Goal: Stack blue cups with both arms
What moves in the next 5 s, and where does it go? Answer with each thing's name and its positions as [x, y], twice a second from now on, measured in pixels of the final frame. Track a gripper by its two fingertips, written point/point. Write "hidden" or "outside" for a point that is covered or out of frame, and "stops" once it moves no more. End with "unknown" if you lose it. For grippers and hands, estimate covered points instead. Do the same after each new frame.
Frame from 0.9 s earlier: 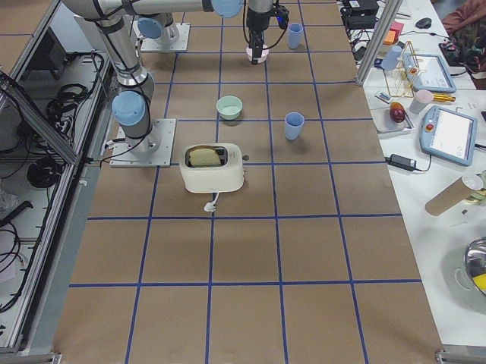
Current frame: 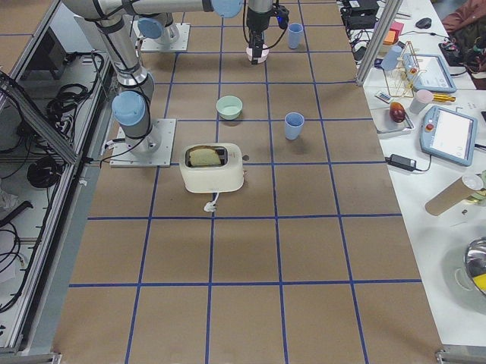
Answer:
blue cup: [294, 126] [294, 126] [294, 126] [294, 126] [294, 126] [294, 126] [293, 126] [292, 123] [289, 115] [287, 108] [276, 89]
blue cup: [295, 36] [295, 36] [295, 36] hidden [298, 34] [292, 42] [283, 53] [273, 61] [262, 66] [250, 70] [245, 72]
right gripper: [254, 64]/[257, 58] [258, 69]/[261, 64] [262, 75]/[265, 70] [296, 103]/[301, 99] [309, 121]/[315, 117] [307, 129]/[312, 123] [300, 133]/[303, 125] [295, 132]/[297, 123] [292, 123]/[294, 115] [289, 114]/[291, 108] [278, 94]/[280, 88]
left gripper: outside outside outside [295, 33]/[297, 28] [296, 34]/[297, 29] [290, 41]/[291, 36] [283, 49]/[284, 45] [276, 54]/[277, 49] [270, 51]/[272, 47] [265, 49]/[267, 44] outside

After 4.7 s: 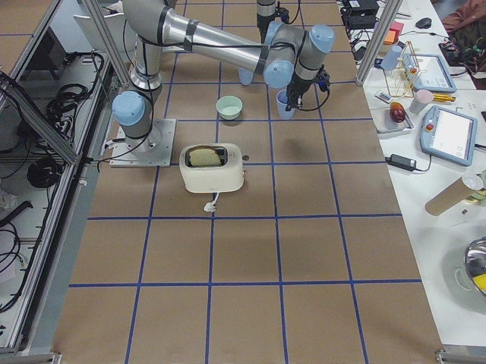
blue cup: [286, 105] [269, 77] [255, 57] [248, 53] [246, 53] [245, 55] [246, 58] [246, 61] stops
right gripper: [288, 111]/[290, 105] [271, 82]/[272, 76] [256, 59]/[257, 54] [247, 55]/[249, 51] [245, 55]/[247, 51] [245, 57]/[247, 53] [250, 59]/[253, 55] [256, 62]/[259, 57] [259, 64]/[262, 59] [255, 64]/[258, 59] [254, 64]/[256, 59]

